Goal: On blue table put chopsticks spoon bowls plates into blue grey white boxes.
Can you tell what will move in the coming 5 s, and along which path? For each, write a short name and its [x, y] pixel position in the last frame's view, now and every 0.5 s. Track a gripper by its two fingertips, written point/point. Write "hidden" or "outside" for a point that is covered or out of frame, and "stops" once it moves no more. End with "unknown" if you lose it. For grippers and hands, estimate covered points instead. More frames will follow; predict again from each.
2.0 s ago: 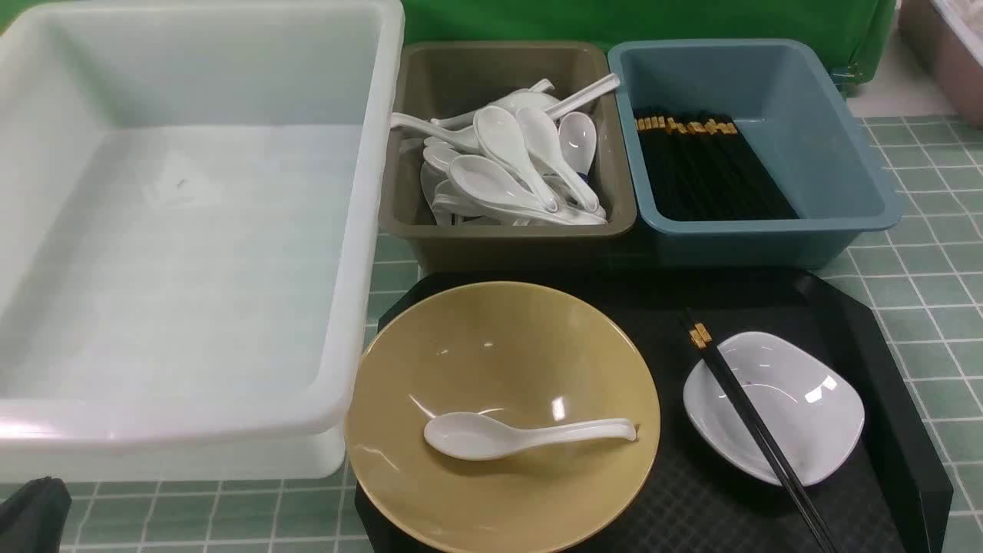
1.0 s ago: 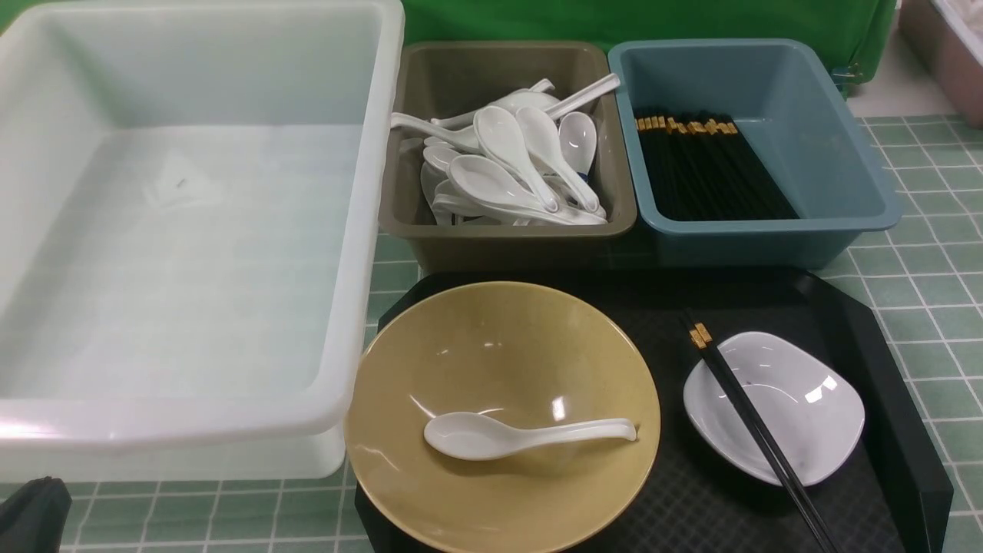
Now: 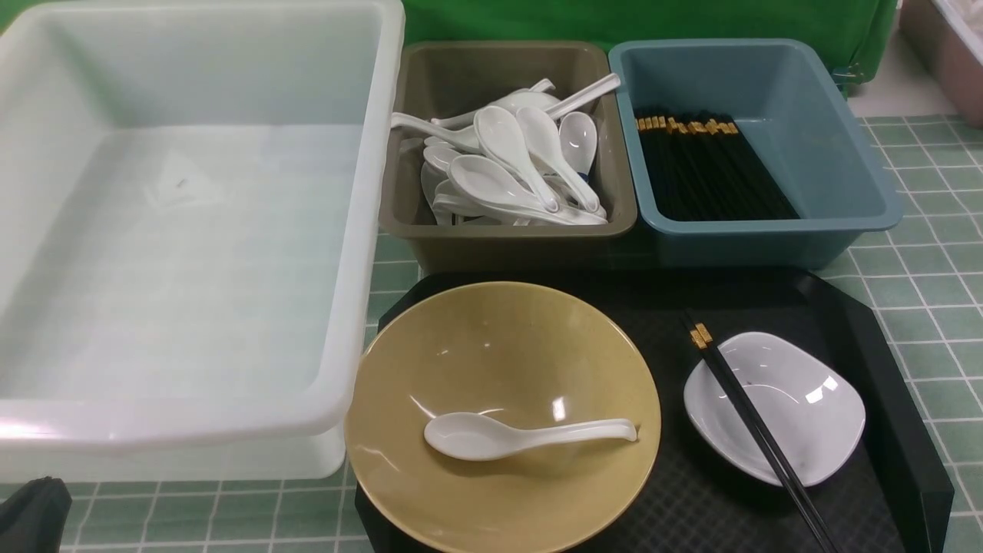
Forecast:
black chopsticks with gold bands: [762, 433] [762, 433] [762, 433] [762, 433] [762, 433] [762, 433] [762, 433] [764, 428] [773, 401] [755, 266] [738, 131]
robot's left gripper: [55, 498]/[55, 498] [56, 497]/[56, 497] [40, 429]/[39, 429] [23, 384]/[23, 384] [34, 298]/[34, 298] [323, 382]/[323, 382] [418, 430]/[418, 430] [414, 421]/[415, 422] [449, 376]/[449, 376] [584, 57]/[584, 57] [571, 46]/[571, 47]
robot's right gripper: outside outside outside outside outside [814, 378]/[819, 373] [727, 402]/[765, 374] [710, 418]/[745, 396] [720, 375]/[736, 365] [724, 50]/[745, 43] [719, 63]/[737, 62]

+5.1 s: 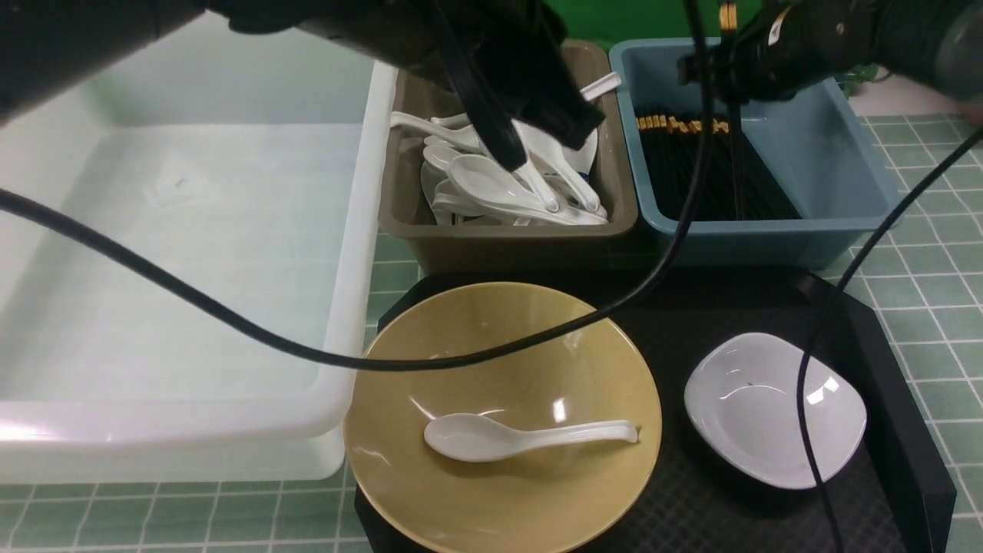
black chopsticks with gold bands: [734, 104] [725, 172] [725, 172] hidden hidden [725, 172] stops
white soup spoon: [522, 436] [522, 436] [522, 436] [522, 436] [513, 335] [506, 191] [502, 86] [482, 152] stops
large tan bowl: [502, 416] [502, 416] [502, 416] [502, 416] [502, 416] [502, 416] [502, 416] [502, 416] [511, 417] [532, 420] [554, 422]
robot's left gripper: [538, 67]/[538, 67] [410, 173]/[410, 173] [282, 425]/[282, 425] [292, 464]/[292, 465] [308, 451]/[308, 452] [342, 391]/[342, 392] [357, 207]/[357, 207] [375, 244]/[375, 244] [460, 261]/[481, 285] [457, 261]/[483, 298] [464, 331]/[482, 350]
robot's right gripper: [714, 91]/[734, 90] [719, 122]/[766, 106] [654, 257]/[678, 212] [568, 457]/[555, 399] [582, 448]/[579, 430] [565, 207]/[570, 189] [530, 111]/[546, 100] [553, 88]/[613, 49] [687, 134]/[729, 98] [781, 245]/[813, 211] [783, 242]/[811, 210]

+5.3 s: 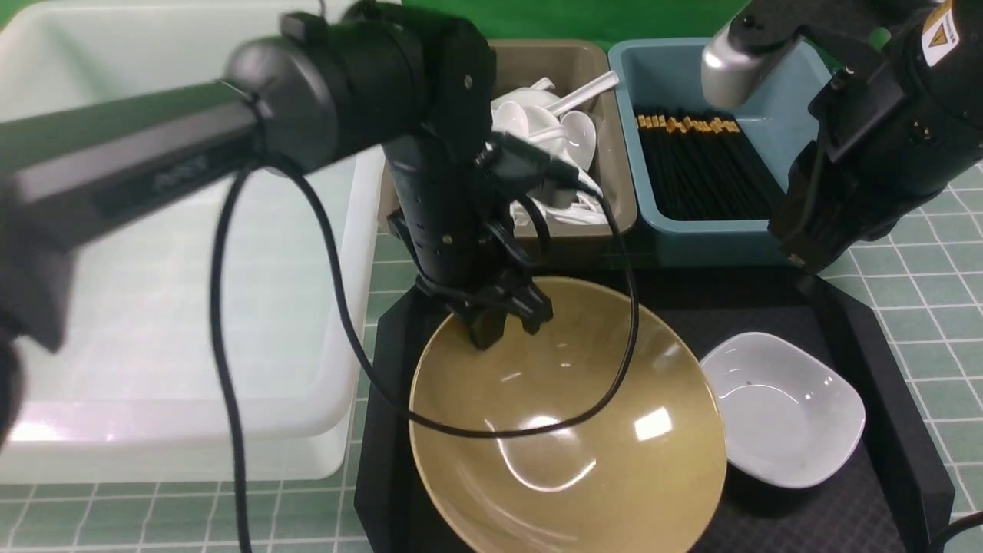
large tan bowl: [567, 424] [393, 350] [220, 277] [46, 203] [69, 276] [52, 289] [61, 292] stops
robot's left gripper: [480, 332]/[483, 335] [411, 161]/[412, 161] outside outside outside outside [62, 84]/[98, 78] [475, 210]/[475, 210] [680, 329]/[682, 330] [686, 360]/[727, 394] [694, 387]/[724, 407]
robot's right gripper: [786, 234]/[793, 226] [643, 120]/[646, 114] [475, 194]/[478, 186] [334, 284]/[335, 275] [322, 275]/[323, 265] [326, 275]/[327, 264] [525, 220]/[527, 211] [823, 225]/[827, 218] outside outside outside

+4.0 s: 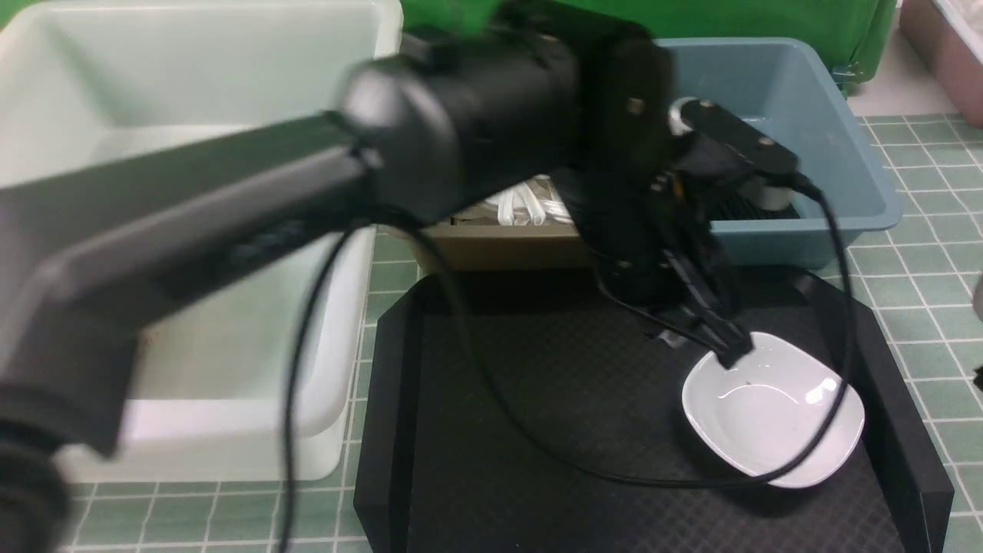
small white dish: [774, 409] [777, 416] [781, 424] [759, 332] [560, 93] [284, 81] [256, 138] [278, 198] [285, 220] stops
robot's left gripper: [680, 329]/[682, 330] [686, 360]/[727, 394] [694, 387]/[724, 407] [731, 350]/[732, 351] outside [188, 45]/[189, 45] [191, 117]/[192, 116] [241, 193]/[254, 192] [196, 79]/[239, 76] outside [64, 277]/[64, 277]
robot's right gripper: outside outside outside outside [740, 234]/[747, 222] [438, 229]/[444, 216] [424, 272]/[429, 259] [451, 299]/[455, 286] [479, 297]/[483, 282] [597, 179]/[604, 161] [762, 288]/[770, 268]

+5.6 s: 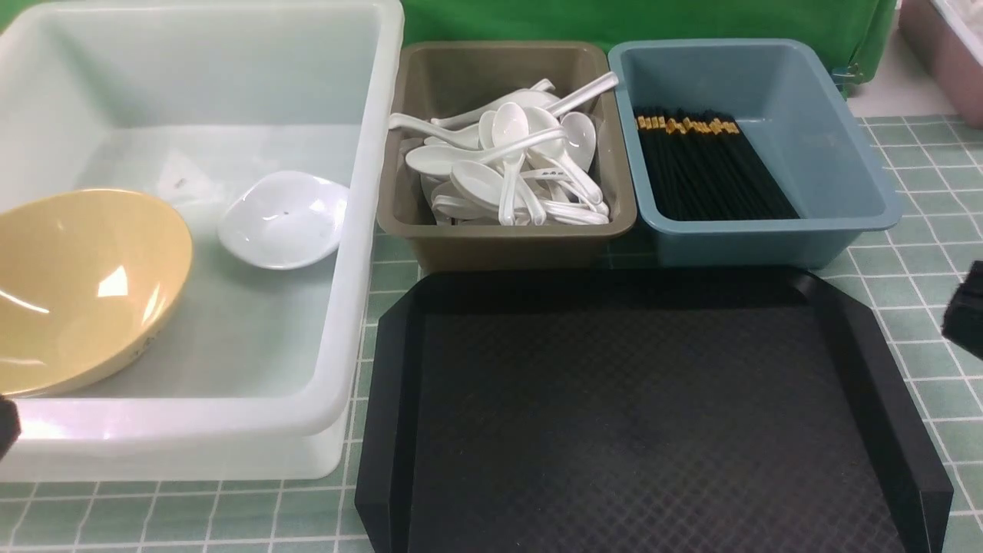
robot's left gripper: outside [54, 462]/[54, 462] [55, 460]/[55, 460] [55, 460]/[55, 460] [55, 460]/[55, 460] [55, 460]/[55, 460] [55, 460]/[55, 460] [61, 457]/[61, 457] [8, 402]/[9, 402] [40, 468]/[40, 468] [42, 498]/[42, 498]
robot's right gripper: [952, 311]/[965, 284] [954, 319]/[968, 290] [940, 342]/[953, 316] outside outside stops

